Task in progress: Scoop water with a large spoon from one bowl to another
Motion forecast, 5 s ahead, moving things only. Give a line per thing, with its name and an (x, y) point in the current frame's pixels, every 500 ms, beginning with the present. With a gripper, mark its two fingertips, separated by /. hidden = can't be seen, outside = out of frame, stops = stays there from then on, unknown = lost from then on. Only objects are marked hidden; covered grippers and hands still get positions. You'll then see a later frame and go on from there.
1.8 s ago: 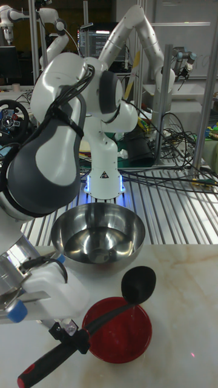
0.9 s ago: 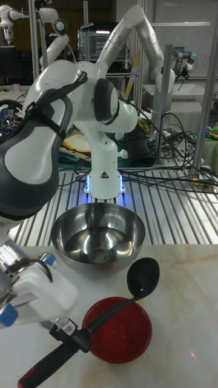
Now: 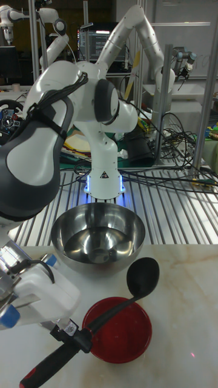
black ladle with red-tipped handle: (90, 326) (87, 326) (84, 326) (80, 324) (76, 322) (70, 308) (66, 294) (67, 280) (68, 269) (69, 263) (74, 252)
robot gripper: (74, 344)/(88, 350) (70, 343)/(86, 350) (67, 342)/(83, 349) (62, 339)/(79, 346) (58, 335)/(75, 343) (53, 322)/(70, 330) (49, 308)/(66, 317) (50, 292)/(66, 301) (51, 280)/(67, 289) (52, 273)/(68, 281) (57, 262)/(72, 270)

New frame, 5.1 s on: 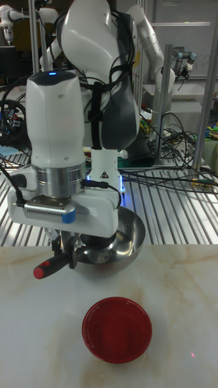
black ladle with red-tipped handle: (75, 250) (79, 249) (83, 248) (87, 246) (86, 249) (86, 251) (86, 251) (88, 250) (92, 248) (96, 246) (98, 245)
robot gripper: (59, 260)/(73, 267) (62, 258)/(77, 266) (66, 257)/(80, 264) (69, 255)/(84, 262) (69, 257)/(83, 264) (69, 259)/(82, 267) (69, 259)/(82, 267) (67, 258)/(84, 266) (65, 254)/(91, 263) (62, 251)/(97, 261) (61, 246)/(101, 256)

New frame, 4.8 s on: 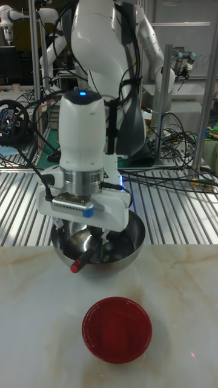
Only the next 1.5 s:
robot gripper: (61, 250)/(100, 260) (62, 241)/(102, 250) (64, 232)/(104, 241) (63, 225)/(103, 232)

